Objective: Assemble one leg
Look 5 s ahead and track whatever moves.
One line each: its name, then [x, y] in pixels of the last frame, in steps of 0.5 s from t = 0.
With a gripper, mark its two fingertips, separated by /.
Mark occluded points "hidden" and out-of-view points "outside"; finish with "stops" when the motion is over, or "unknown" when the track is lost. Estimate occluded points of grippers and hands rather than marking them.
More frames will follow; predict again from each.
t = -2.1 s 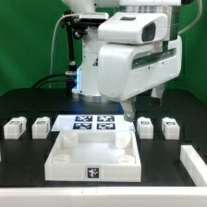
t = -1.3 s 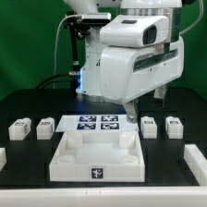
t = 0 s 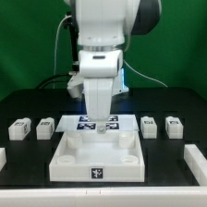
white square tabletop: [98, 156] [98, 156] [99, 156] [100, 157] [112, 159] [132, 164] [149, 167] stops
gripper: [101, 132]/[101, 119] [98, 144]/[98, 131] [98, 140]/[98, 135] [97, 138]/[97, 137] [98, 139]/[98, 137] [123, 144]/[123, 143] [140, 150]/[140, 148] [140, 151]/[139, 148] [140, 157]/[137, 143] [140, 157]/[137, 143] [152, 132]/[158, 121]

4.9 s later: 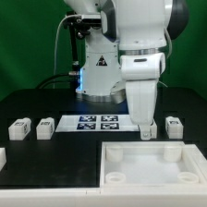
white table leg with tags: [174, 127] [174, 127] [174, 127] [174, 127] [174, 127] [174, 127] [175, 127] [177, 127] [178, 127] [178, 127] [183, 116]
gripper: [146, 137]/[148, 126] [171, 123]/[189, 115] [166, 122]/[196, 117] [164, 124]/[194, 120] [166, 122]/[196, 119] [167, 124]/[196, 122] [166, 124]/[194, 123] [167, 127]/[195, 126] [175, 126]/[187, 126] [175, 126]/[187, 126] [178, 113]/[192, 111]

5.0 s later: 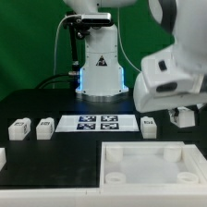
white table leg with tags: [183, 116] [192, 91] [195, 92] [200, 89] [197, 97] [183, 116] [187, 137] [193, 146] [195, 151] [194, 153] [192, 155]
gripper: [178, 113]/[192, 111] [185, 81]/[202, 78] [180, 88]/[197, 85] [193, 70]/outside [170, 95]/[189, 93] [160, 104]/[179, 101] [174, 120]/[192, 117] [184, 130]/[201, 127] [181, 136]/[198, 133] [180, 139]/[197, 136] [169, 141]/outside

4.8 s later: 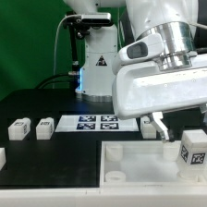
white table leg with tags: [193, 154] [191, 156] [191, 156] [191, 156] [191, 156] [191, 156] [191, 156] [188, 155] [188, 155] [189, 156] [190, 156]
gripper: [173, 141]/[204, 135] [168, 141]/outside [168, 141]/outside [178, 139]/outside [179, 143]/outside [174, 142]/outside [163, 154]/[205, 146] [174, 152]/[197, 149] [178, 150]/[197, 153] [182, 149]/[193, 156] [177, 146]/[200, 159]

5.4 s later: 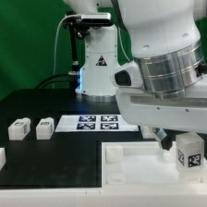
gripper: [170, 149]/outside [176, 152]/outside [180, 151]/[198, 155] [184, 151]/[192, 159] [176, 147]/[205, 158] [170, 152]/outside [180, 152]/[205, 149] [180, 150]/[198, 154] [188, 147]/[198, 155] [175, 148]/outside [170, 154]/outside

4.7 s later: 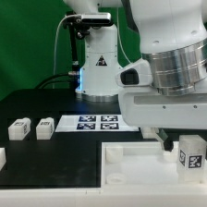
gripper: [173, 150]/outside [172, 157]/outside [181, 154]/[201, 153] [186, 152]/[200, 158] [190, 151]/[201, 158] [174, 151]/outside [172, 156]/outside [183, 153]/[203, 154] [190, 151]/[201, 159] [195, 151]/[197, 160] [196, 151]/[196, 160]

